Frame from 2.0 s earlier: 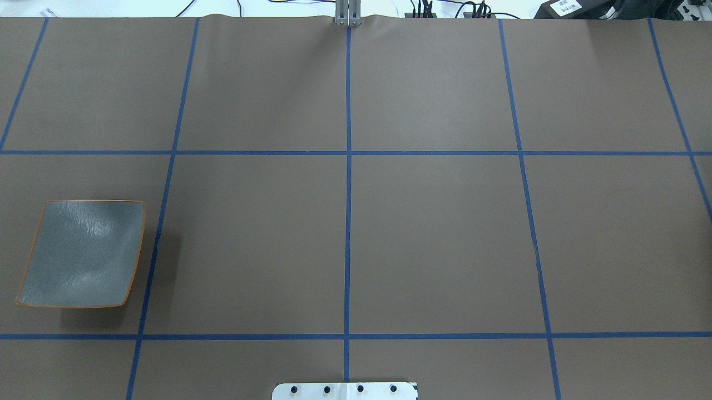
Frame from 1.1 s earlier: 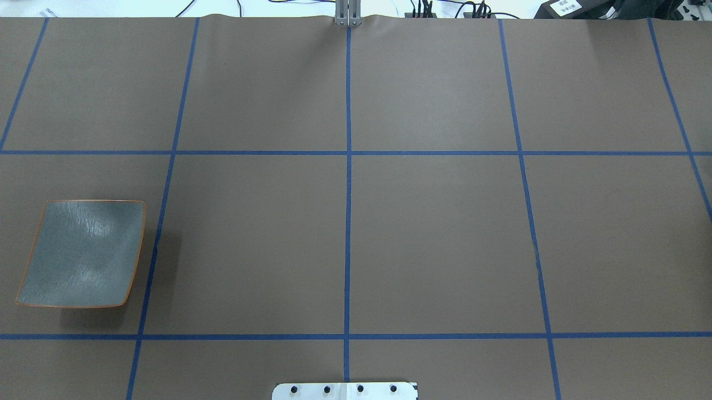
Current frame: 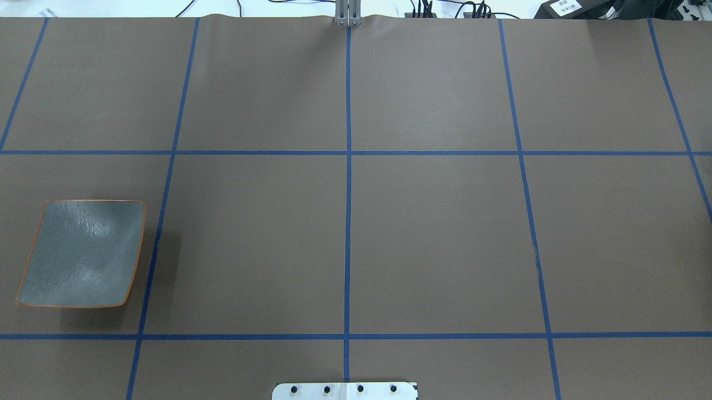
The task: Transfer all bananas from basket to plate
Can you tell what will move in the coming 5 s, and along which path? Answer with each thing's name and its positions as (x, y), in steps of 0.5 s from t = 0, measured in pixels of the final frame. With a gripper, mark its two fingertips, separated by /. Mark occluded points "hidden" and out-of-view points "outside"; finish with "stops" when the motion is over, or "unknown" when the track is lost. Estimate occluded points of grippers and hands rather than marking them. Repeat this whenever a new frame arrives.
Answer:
robot's left gripper: outside outside outside outside outside outside outside outside outside outside outside/(19, 52)
robot's right gripper: outside outside outside outside outside outside outside outside outside outside (689, 74)/(701, 80)

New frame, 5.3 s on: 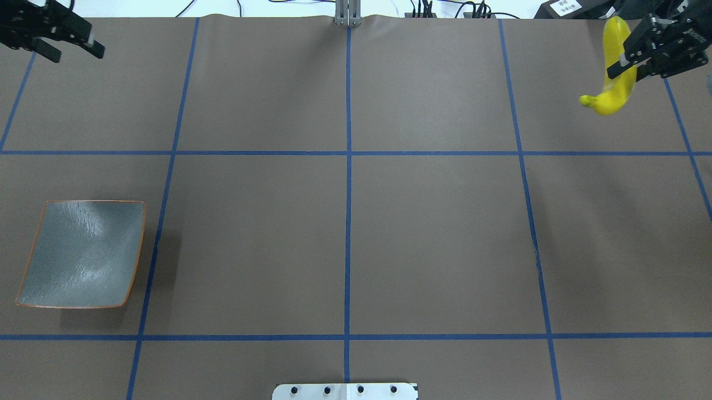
yellow banana: (615, 71) (527, 83) (459, 117) (419, 134) (401, 140) (390, 144) (383, 147) stops
robot's left gripper: (62, 58)/(102, 54) (141, 67)/(178, 59) (204, 92)/(241, 85) (269, 128)/(308, 122) (308, 157)/(348, 149) (328, 159)/(370, 149) (338, 160)/(381, 150) (348, 168)/(392, 159) (352, 172)/(396, 163) (356, 182)/(400, 175) (363, 188)/(401, 182)
robot's right gripper: (606, 76)/(619, 83) (512, 90)/(527, 98) (452, 123)/(468, 128) (411, 139)/(427, 143) (394, 149)/(410, 152) (383, 154)/(399, 156) (378, 152)/(394, 154) stops

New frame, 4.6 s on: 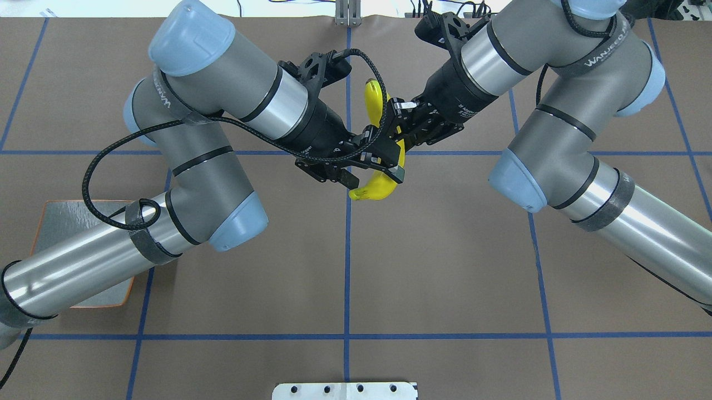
yellow banana: (383, 144) (382, 144) (382, 144) (382, 145) (384, 147) (384, 147) (383, 146) (383, 146) (384, 146) (380, 147) (366, 143)
robot's left gripper: (358, 185)/(401, 178) (364, 188)/(400, 182) (365, 188)/(400, 183) (365, 188)/(400, 182) (371, 188)/(399, 183) (377, 188)/(397, 185) (377, 189)/(397, 185) (377, 190)/(397, 186) stops
robot's right gripper: (379, 150)/(395, 152) (378, 150)/(394, 152) (376, 150)/(392, 151) (376, 151)/(392, 151) (378, 152)/(393, 152) (378, 152)/(393, 153) (377, 152)/(392, 152) (378, 152)/(393, 152) (378, 151)/(393, 152) (371, 147)/(404, 150) (372, 138)/(412, 144)

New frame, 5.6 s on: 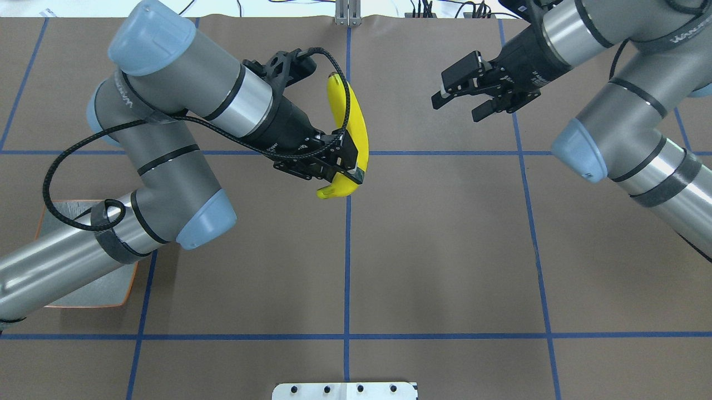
yellow banana: (348, 138) (251, 100) (162, 92) (114, 122) (84, 175) (84, 197) (86, 216) (89, 236) (90, 241) (91, 245) (91, 247)
robot's left gripper: (344, 182)/(360, 178) (258, 135)/(274, 128) (160, 135)/(176, 128) (112, 166)/(132, 164) (70, 215)/(93, 216) (67, 254)/(90, 255) (67, 266)/(88, 269) (64, 268)/(84, 272) (60, 268)/(86, 272) (49, 256)/(101, 264) (47, 183)/(102, 188)
robot's right gripper: (437, 104)/(474, 116) (502, 66)/(537, 86) (541, 55)/(576, 73) (544, 61)/(581, 76) (550, 71)/(588, 84) (572, 82)/(612, 86) (586, 89)/(627, 89) (587, 90)/(628, 90) (587, 91)/(628, 90) (588, 91)/(629, 91) (622, 95)/(662, 91)

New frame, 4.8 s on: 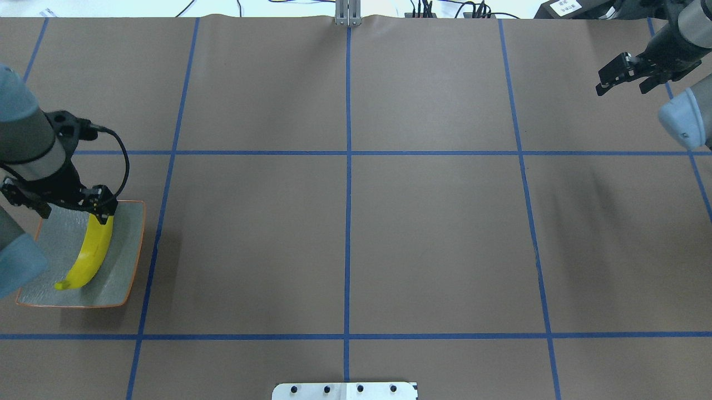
robot's left gripper: (50, 218)/(103, 224) (41, 147)/(96, 153) (50, 127)/(104, 134) (54, 124)/(107, 131) (59, 124)/(112, 130) (68, 126)/(120, 132) (73, 125)/(125, 130) (80, 121)/(131, 125) (87, 116)/(138, 120) stops
robot's right gripper: (601, 93)/(641, 90) (672, 99)/(711, 92) outside outside outside outside outside outside outside stops

